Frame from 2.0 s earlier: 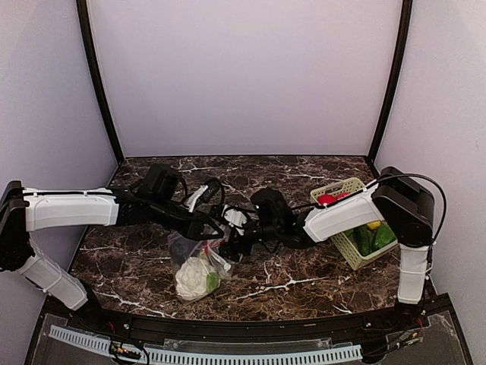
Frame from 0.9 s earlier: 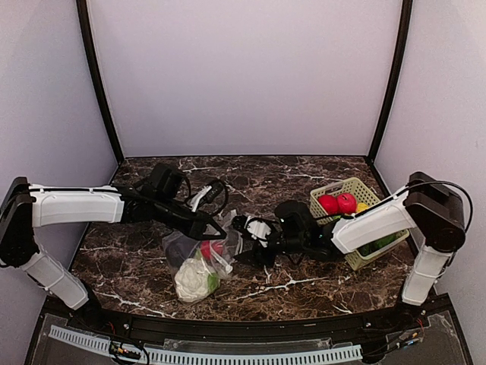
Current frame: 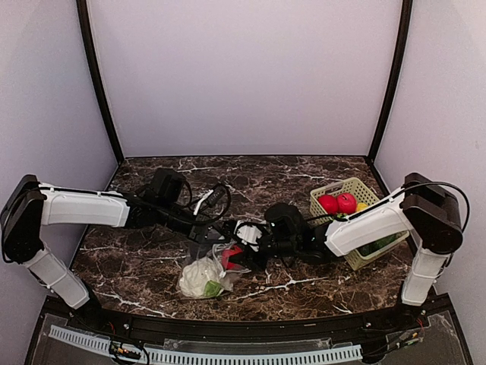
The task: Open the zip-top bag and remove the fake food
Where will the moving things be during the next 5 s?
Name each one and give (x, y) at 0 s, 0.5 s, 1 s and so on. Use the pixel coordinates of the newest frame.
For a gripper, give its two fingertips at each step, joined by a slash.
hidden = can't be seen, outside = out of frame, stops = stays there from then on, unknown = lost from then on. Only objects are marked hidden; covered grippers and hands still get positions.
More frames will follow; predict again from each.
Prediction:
clear zip-top bag with white dots: (211, 268) (213, 268) (214, 268) (216, 265) (224, 260) (227, 258) stops
red fake fruit: (232, 258) (232, 256) (232, 255) (236, 246) (257, 234) (297, 210) (339, 195) (359, 194) (356, 206) (354, 211) hidden
dark purple fake vegetable: (201, 250) (201, 250) (200, 249) (201, 249) (212, 248) stops
robot's right gripper: (228, 259)/(233, 243) (223, 266)/(231, 242) (225, 270)/(234, 247) (231, 260)/(238, 242) (247, 250)/(256, 232) (286, 200)/(299, 189) (338, 183)/(353, 182) (353, 194)/(369, 194) (348, 187)/(372, 187) (297, 197)/(310, 186) (255, 232)/(263, 225)

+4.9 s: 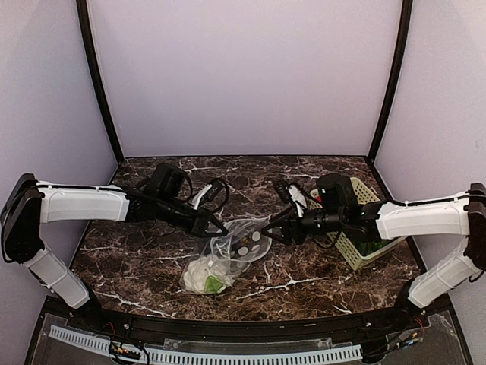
clear zip-top bag with white dots: (226, 254) (225, 255) (222, 256) (221, 257) (218, 259) (214, 262) (212, 263) (210, 268) (209, 276) (213, 278) (218, 275)
fake cauliflower: (207, 275) (207, 275) (210, 274) (211, 274) (207, 276) (203, 278) (202, 278) (201, 284) (202, 294) (209, 294) (218, 277)
dark purple fake vegetable: (213, 246) (211, 245) (209, 245) (207, 245) (204, 246) (199, 246) (196, 246) (194, 252) (192, 262) (193, 267) (197, 264)
robot's left gripper: (226, 233)/(226, 233) (232, 232)/(232, 232) (244, 225)/(244, 225) (255, 223)/(255, 223) (253, 226)/(253, 227) (254, 233)/(254, 233) (253, 235)/(253, 235) (252, 236)/(252, 236) (251, 238)/(251, 238) (249, 241)/(249, 241) (247, 238)/(247, 238)
robot's right gripper: (262, 231)/(270, 222) (244, 240)/(250, 237) (235, 252)/(243, 251) (229, 261)/(236, 264) (223, 268)/(229, 273) (217, 264)/(222, 270) (209, 259)/(215, 262) (207, 264)/(214, 268) (209, 279)/(214, 282) (213, 282)/(214, 283) (228, 258)/(229, 259)

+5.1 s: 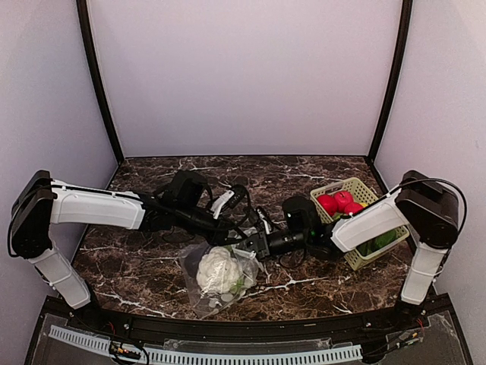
clear zip-top bag with white dots: (219, 274) (223, 273) (218, 277) (216, 279) (215, 278) (214, 277) (212, 278) (211, 277) (210, 281) (210, 283) (206, 281)
fake cauliflower: (220, 271) (238, 265) (231, 273) (226, 276) (226, 275) (226, 275) (223, 277) (220, 278) (219, 280) (220, 282) (216, 281)
robot's left gripper: (245, 239)/(246, 239) (244, 240)/(244, 240) (238, 250)/(238, 251) (235, 254)/(235, 254) (236, 256)/(236, 256) (235, 253)/(235, 253) (232, 250)/(233, 250) (230, 247)/(231, 248) (217, 263)/(217, 263) (220, 260)/(220, 261) (221, 259)/(221, 259)
robot's right gripper: (232, 254)/(234, 255) (246, 249)/(250, 249) (237, 258)/(246, 257) (236, 264)/(244, 264) (230, 270)/(236, 271) (233, 266)/(238, 267) (242, 253)/(245, 253) (238, 267)/(244, 267) (236, 268)/(244, 268) (229, 275)/(240, 277) (223, 271)/(233, 277)

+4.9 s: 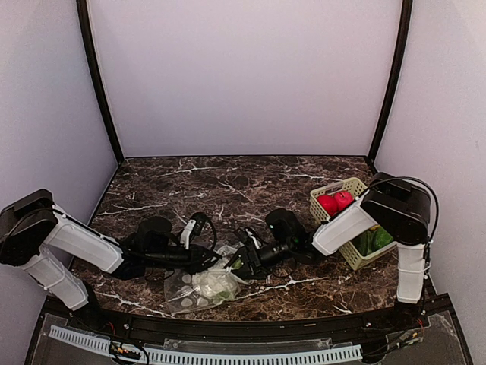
clear zip-top bag with white dots: (207, 281) (206, 281) (210, 278) (219, 271) (228, 264) (229, 265) (229, 263) (231, 257) (240, 239) (240, 237) (245, 240)
fake cauliflower: (216, 281) (213, 281) (219, 275) (232, 261) (245, 247) (245, 249) (243, 239) (244, 234) (240, 211) (236, 206) (238, 204)
dark purple fake vegetable: (189, 265) (189, 265) (191, 262) (199, 265) (208, 268) (212, 268) (215, 268) (219, 266) (238, 249) (240, 246) (246, 246)
robot's left gripper: (221, 259)/(221, 259) (221, 258)/(222, 258) (222, 251)/(222, 251) (221, 251)/(222, 251) (223, 246)/(223, 246) (225, 251)/(225, 252) (222, 245)/(222, 245) (223, 241)/(223, 241) (221, 220)/(221, 221) (214, 215)/(214, 216) (223, 218)/(223, 218)
robot's right gripper: (223, 272)/(234, 277) (223, 270)/(229, 275) (231, 265)/(234, 267) (244, 260)/(247, 260) (255, 238)/(258, 238) (252, 237)/(254, 237) (252, 228)/(255, 228) (250, 224)/(252, 224) (245, 202)/(247, 201) (241, 201)/(243, 199) (246, 199)/(248, 198)

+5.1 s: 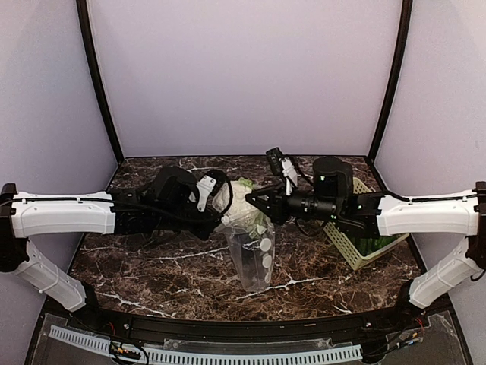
clear zip-top bag with white dots: (247, 241) (248, 245) (245, 242) (243, 238) (242, 237) (243, 236) (235, 229) (210, 218) (217, 246) (222, 255) (222, 261)
fake cauliflower: (238, 204) (246, 184) (280, 173) (336, 187) (363, 220) (370, 225) (372, 234) (375, 233) (375, 233) (375, 233) hidden
dark purple fake vegetable: (247, 246) (247, 247) (244, 245) (243, 242) (243, 242) (243, 241) (235, 230) (207, 209) (203, 245) (216, 252) (221, 253)
robot's left gripper: (223, 219)/(224, 220) (225, 219)/(226, 219) (219, 219)/(219, 219) (216, 213)/(216, 213) (217, 213)/(217, 213) (218, 212)/(218, 212) (215, 197)/(216, 197) (209, 185)/(209, 185) (234, 221)/(234, 222) (242, 232)/(242, 232) (243, 228)/(243, 228)
robot's right gripper: (246, 197)/(248, 196) (260, 186)/(261, 185) (290, 137)/(292, 136) (355, 175)/(357, 176) (375, 215)/(377, 217) (376, 215)/(389, 228) (367, 209)/(389, 227) (325, 191)/(342, 194) (278, 216)/(284, 203) (252, 235)/(255, 221) (234, 246)/(237, 237)

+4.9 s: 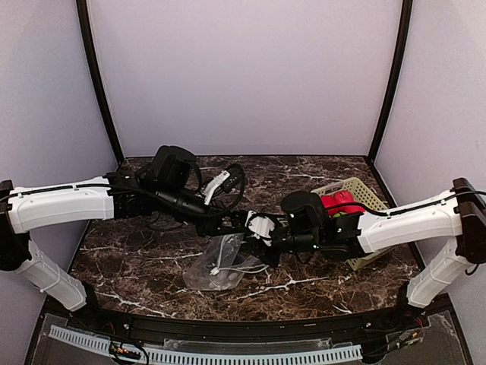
clear zip-top bag with white dots: (222, 261) (218, 263) (217, 258) (216, 256) (214, 256) (210, 256) (204, 259) (201, 259) (196, 254) (186, 250) (188, 252)
dark purple fake vegetable: (222, 252) (215, 253) (210, 253) (206, 253) (203, 253) (198, 251) (191, 250) (186, 248) (181, 243) (177, 240) (181, 243)
robot's left gripper: (245, 229)/(245, 229) (238, 231)/(238, 231) (237, 226)/(237, 226) (232, 224)/(232, 224) (232, 224)/(232, 224) (231, 227)/(231, 227) (223, 231)/(223, 231) stops
robot's right gripper: (236, 248)/(239, 239) (232, 253)/(239, 238) (235, 255)/(242, 239) (232, 266)/(240, 245) (231, 264)/(236, 243) (226, 264)/(231, 243) (221, 271)/(224, 251) (215, 269)/(219, 249) (207, 264)/(212, 239) (198, 259)/(202, 241) (205, 260)/(208, 247)

